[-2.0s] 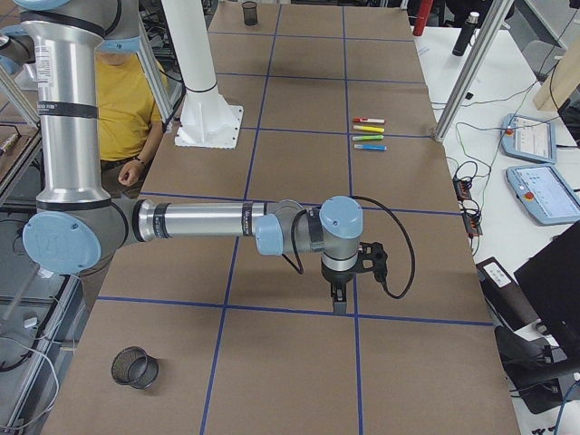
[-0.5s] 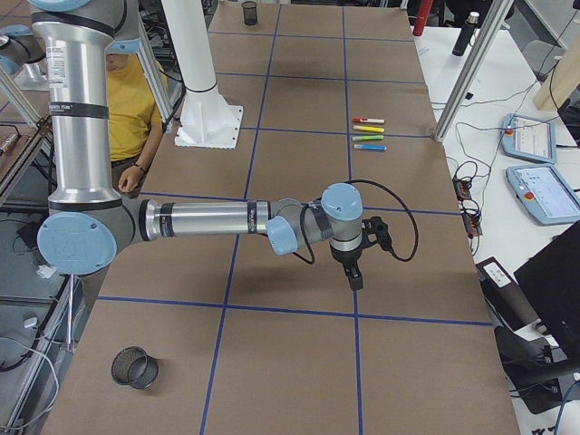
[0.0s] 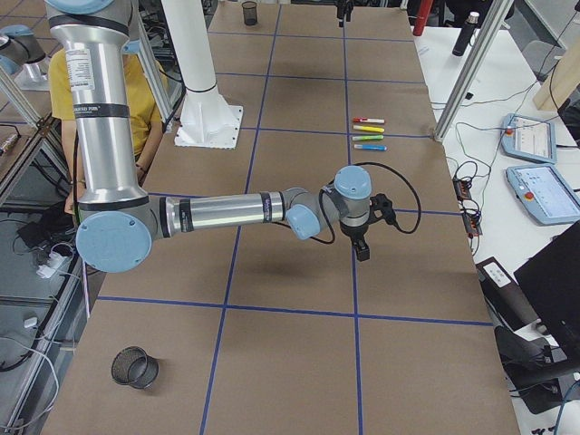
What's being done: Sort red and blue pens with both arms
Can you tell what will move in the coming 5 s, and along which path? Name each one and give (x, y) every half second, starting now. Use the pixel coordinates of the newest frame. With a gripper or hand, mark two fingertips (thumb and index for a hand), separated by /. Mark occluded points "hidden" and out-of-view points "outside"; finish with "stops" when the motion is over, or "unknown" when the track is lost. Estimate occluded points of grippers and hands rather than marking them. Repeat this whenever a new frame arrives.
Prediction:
left gripper: (363, 260)/(362, 256) (363, 246)/(362, 241) stops
right gripper: (341, 27)/(348, 22) (342, 52)/(345, 47) (346, 78)/(349, 73) (350, 104)/(353, 99) (354, 113)/(356, 108) (358, 117)/(360, 111) (360, 121)/(361, 115) (358, 122)/(360, 117) stops
hand on the left: (81, 209)/(74, 215) (87, 209)/(78, 215) (81, 208)/(72, 214) (74, 206)/(65, 214) (73, 206)/(64, 214) (73, 206)/(64, 213) (73, 204)/(64, 212) (89, 197)/(81, 204) (101, 191)/(94, 198) (96, 196)/(89, 202) (92, 200)/(83, 206)

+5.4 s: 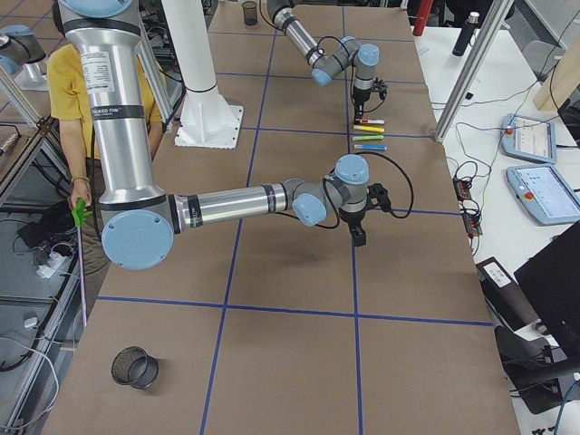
red and white pen: (369, 121) (365, 108) (361, 95) (358, 85) hidden hidden hidden hidden hidden hidden hidden
right gripper: (357, 123)/(358, 120) (352, 110)/(353, 106) (348, 96)/(349, 93) (344, 87)/(345, 83) outside outside outside outside outside outside outside
hand on the left: (88, 204)/(79, 209) (87, 206)/(78, 212) (86, 209)/(77, 214) (85, 211)/(76, 216) (84, 214)/(76, 219) (84, 217)/(75, 221) stops

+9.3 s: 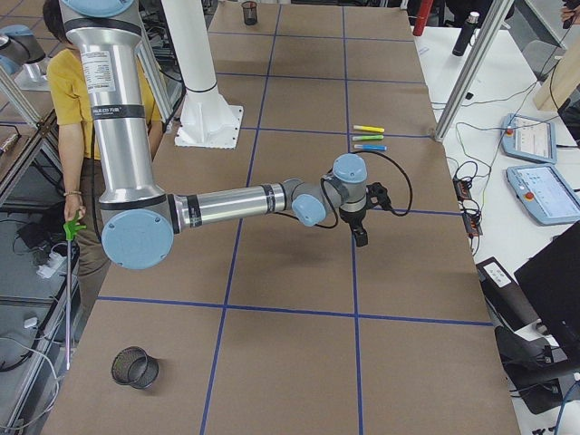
left gripper: (362, 246)/(361, 241) (362, 245)/(361, 240) (361, 243)/(360, 238) (361, 241)/(360, 236) (360, 233)/(359, 228) (359, 203)/(358, 198) (357, 173)/(356, 168) (355, 157)/(355, 152) (354, 154)/(353, 149) stops

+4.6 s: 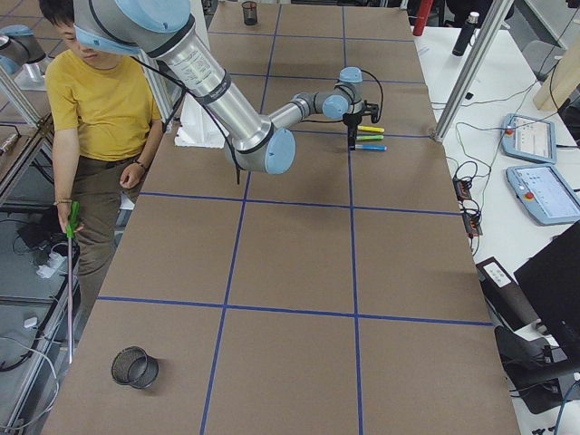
blue pen: (370, 147) (370, 147) (370, 147) (370, 147) (370, 147) (371, 147) (373, 144) (376, 145) (379, 152) (378, 180) (374, 221)
left gripper: (352, 150)/(352, 145) (353, 151)/(353, 145) (354, 151)/(354, 146) (355, 151)/(355, 146) (355, 150)/(355, 145) (355, 148)/(355, 144) (358, 144)/(358, 141) (360, 145)/(361, 142) (361, 153)/(362, 149) (359, 182)/(360, 178) (355, 225)/(356, 221)

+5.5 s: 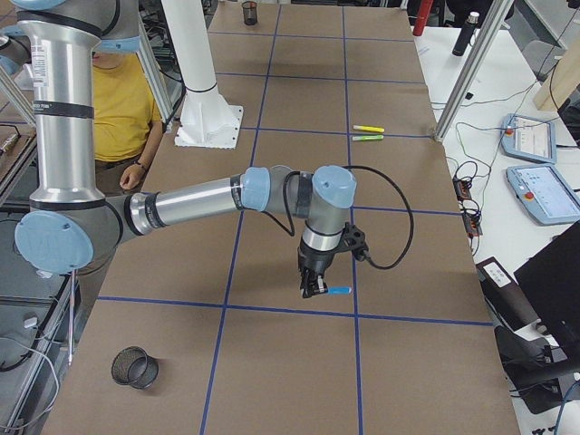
blue pen: (332, 290) (260, 321) (194, 346) (172, 326) (151, 315) (133, 333) (116, 349) (106, 358) (107, 364) (112, 369) (120, 372)
left gripper: (306, 296)/(308, 291) (239, 316)/(239, 310) (177, 331)/(175, 326) (158, 311)/(159, 307) (139, 300)/(142, 296) (122, 319)/(125, 316) (105, 336)/(109, 333) (96, 344)/(99, 342) (97, 352)/(101, 349) (104, 359)/(108, 355) (115, 365)/(118, 360)

